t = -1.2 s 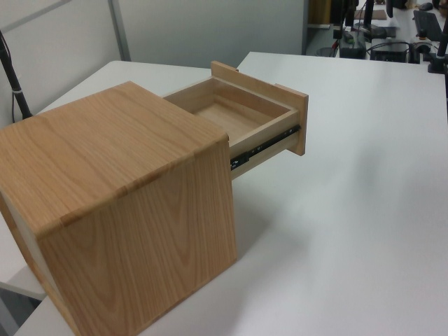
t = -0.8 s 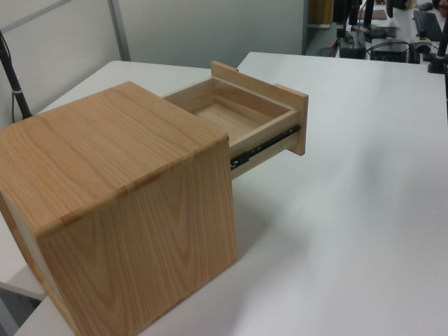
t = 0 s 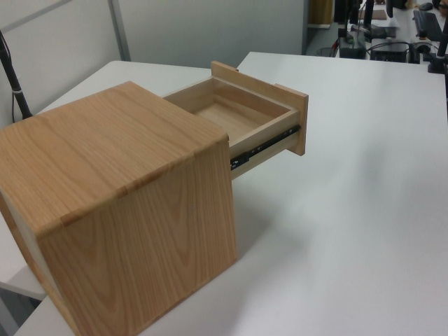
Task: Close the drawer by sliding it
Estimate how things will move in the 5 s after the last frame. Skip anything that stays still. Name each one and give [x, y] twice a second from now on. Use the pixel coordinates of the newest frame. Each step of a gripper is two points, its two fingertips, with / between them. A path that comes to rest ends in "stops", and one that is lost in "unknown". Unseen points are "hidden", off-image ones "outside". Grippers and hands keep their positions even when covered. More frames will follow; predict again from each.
wooden drawer: [232, 118] [232, 118] [232, 118] [232, 118] [232, 118] [232, 118] [228, 119] [216, 125] [197, 134] [177, 144] [168, 148]
gripper: [354, 25]/[343, 38] [349, 30]/[345, 43] [337, 46]/[346, 54] [333, 60]/[333, 60] [308, 74]/[308, 74] [288, 95]/[288, 95] [265, 104]/[266, 104] [247, 113]/[247, 113] [231, 132]/[231, 132] [210, 145]/[210, 145] [198, 148]/[198, 149]

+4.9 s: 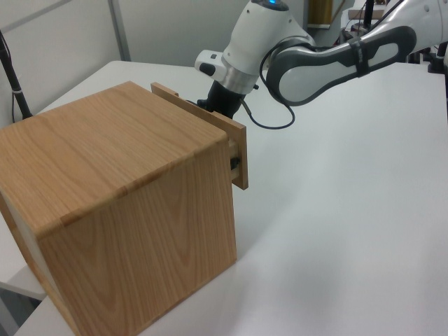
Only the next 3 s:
wooden drawer: [169, 148] [160, 153] hidden hidden hidden hidden hidden
gripper: [200, 147]/[200, 148] [186, 154]/[187, 154] [184, 164]/[184, 165] [188, 130]/[189, 132] [260, 74]/[267, 87] [321, 51]/[317, 63] unknown

